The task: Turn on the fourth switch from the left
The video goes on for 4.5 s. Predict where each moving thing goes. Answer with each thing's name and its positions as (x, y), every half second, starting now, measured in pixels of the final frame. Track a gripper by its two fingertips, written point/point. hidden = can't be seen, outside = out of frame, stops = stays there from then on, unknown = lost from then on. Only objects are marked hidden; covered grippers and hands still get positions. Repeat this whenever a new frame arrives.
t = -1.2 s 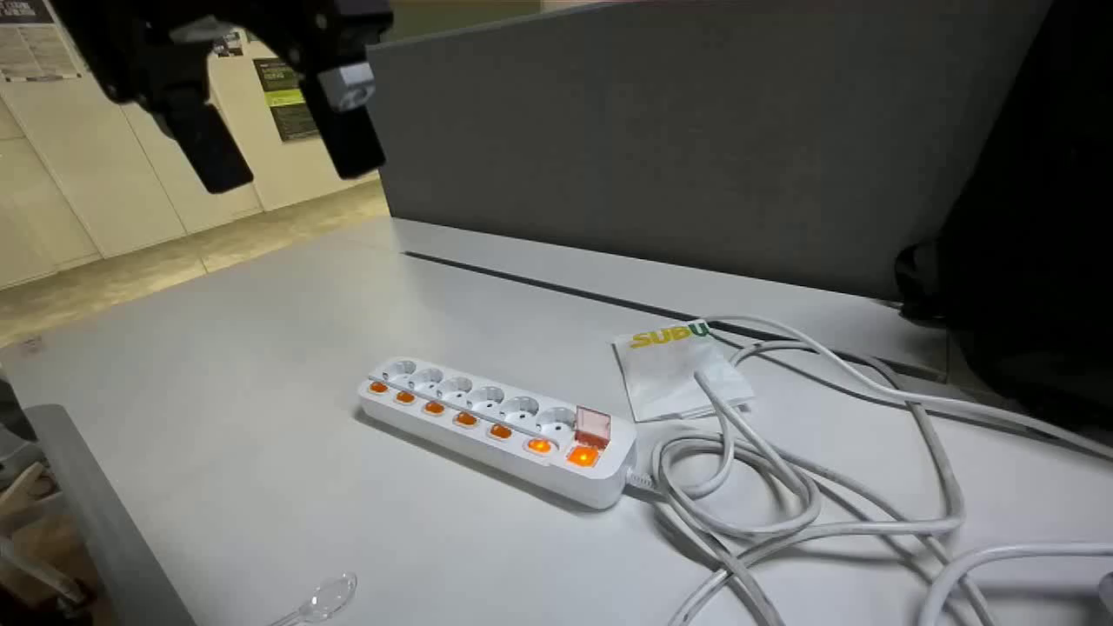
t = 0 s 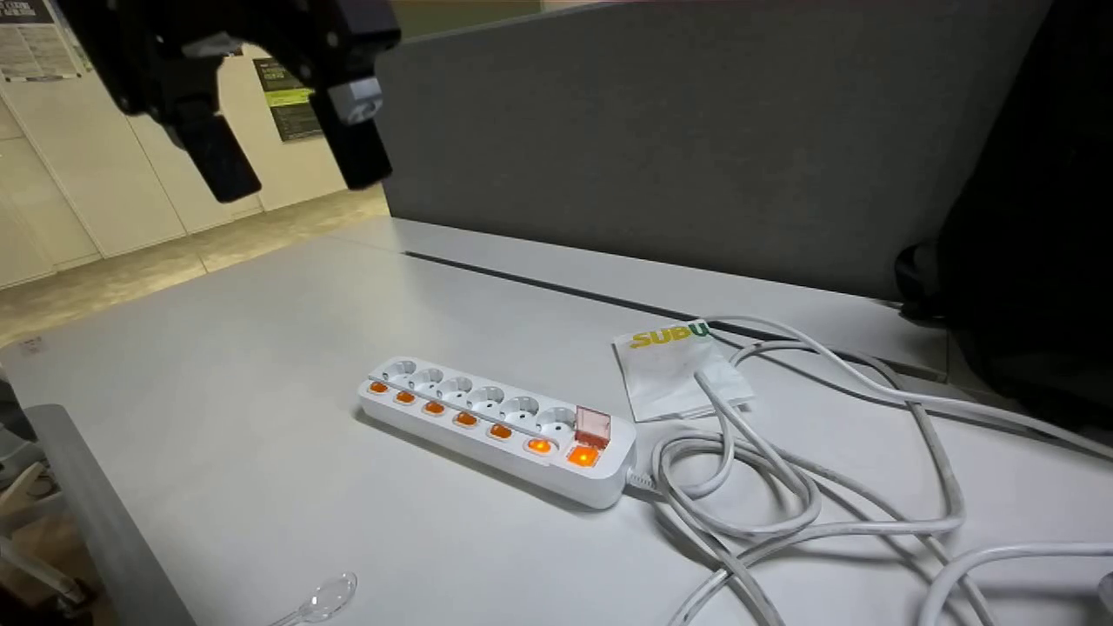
black robot gripper: (238, 193)/(367, 179) (344, 283)/(427, 277) (420, 334)/(444, 332) (436, 353)/(447, 350) (444, 372)/(452, 366) (449, 387)/(457, 382) (450, 399)/(458, 394) (454, 414)/(461, 409) (456, 421)/(464, 416) (457, 423)/(466, 416)

